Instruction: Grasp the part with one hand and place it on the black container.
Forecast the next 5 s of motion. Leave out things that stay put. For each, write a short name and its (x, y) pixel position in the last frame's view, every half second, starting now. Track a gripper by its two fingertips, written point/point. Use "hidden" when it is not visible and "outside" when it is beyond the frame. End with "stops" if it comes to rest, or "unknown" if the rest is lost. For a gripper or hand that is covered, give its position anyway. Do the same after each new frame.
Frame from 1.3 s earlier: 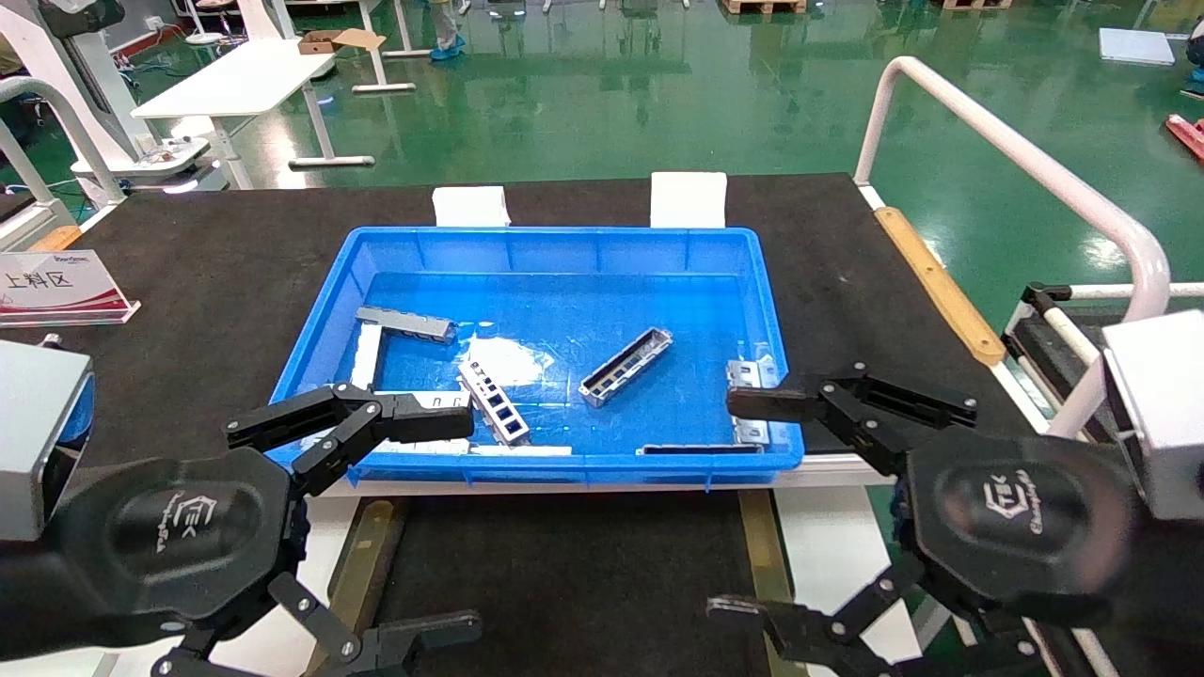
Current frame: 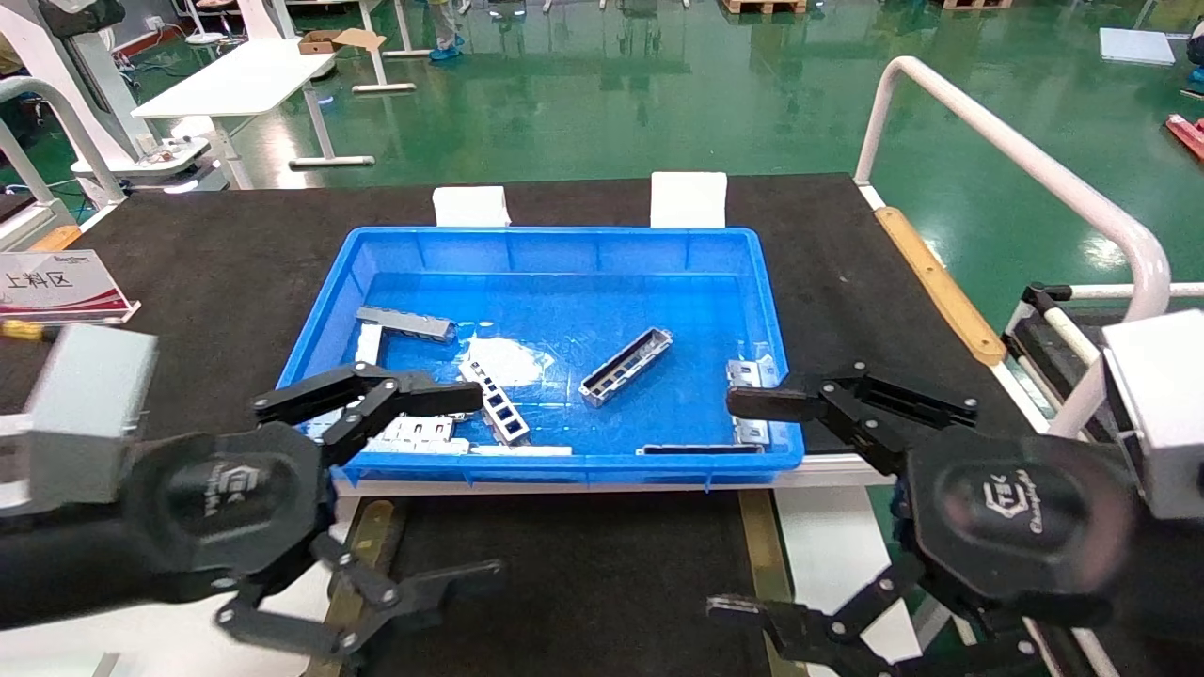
silver metal channel bracket: (626, 365) (626, 365) (626, 365) (626, 365) (625, 359) (624, 354) (629, 333) (647, 284) (620, 429) (601, 666) (585, 629)
robot's left gripper: (484, 553)/(470, 411) (587, 419)/(550, 333) (655, 375)/(612, 314) (649, 386)/(606, 335) (638, 390)/(596, 347) (632, 392)/(604, 365) (631, 349)/(617, 338) (653, 296)/(641, 282) (603, 465)/(595, 440) (577, 670)/(568, 646) (559, 612)/(545, 604)
robot's right gripper: (725, 606)/(726, 396) (725, 606)/(726, 396) (725, 606)/(726, 396) (725, 606)/(726, 396) (717, 594)/(719, 403) (696, 553)/(700, 430) (685, 507)/(687, 466) (684, 492)/(685, 481) stops

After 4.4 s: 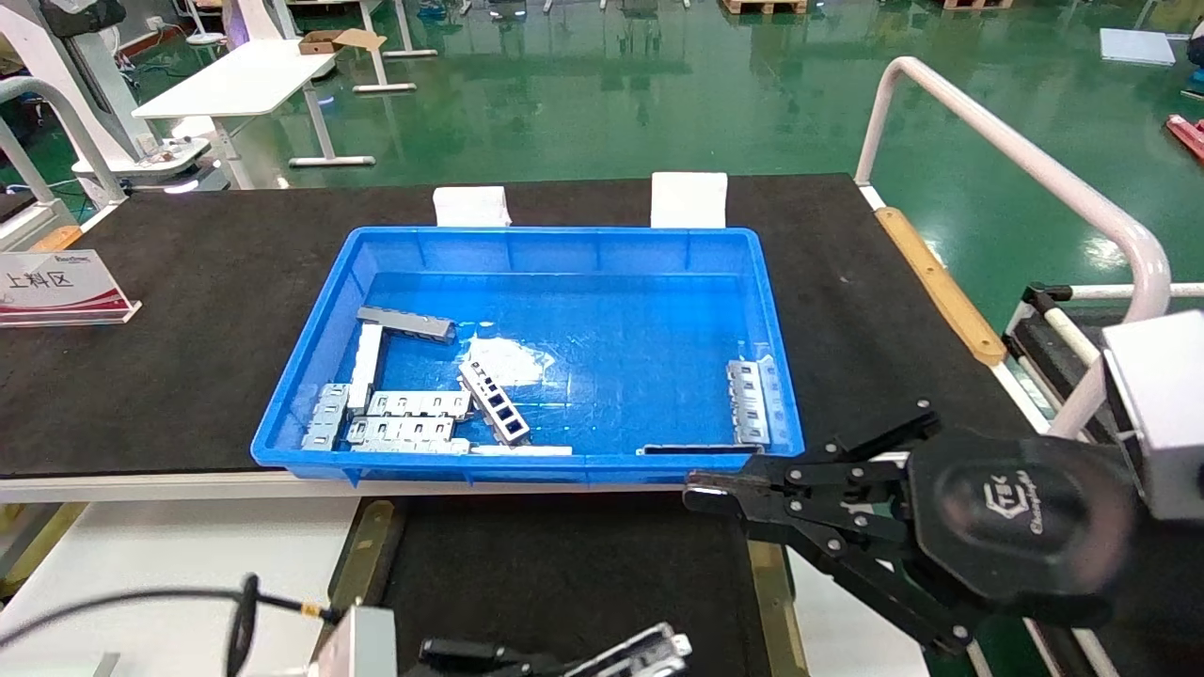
silver metal channel bracket: (604, 673) (588, 636) (573, 599) (561, 571) (564, 578) (573, 580) stops
robot's left gripper: (581, 662)/(573, 635) (561, 623)/(548, 613) (562, 581)/(548, 580) (567, 578)/(553, 579) (567, 587)/(553, 589) (583, 582)/(558, 580) (556, 615)/(513, 585) (499, 629)/(459, 559) (444, 616)/(415, 512) (407, 615)/(385, 489) (401, 628)/(381, 492)
robot's right gripper: (684, 491)/(685, 481) (684, 491)/(685, 481) (684, 491)/(685, 481) (684, 491)/(685, 481) (684, 493)/(685, 479) (686, 516)/(689, 459) (701, 565)/(705, 421) (721, 600)/(722, 400) stops

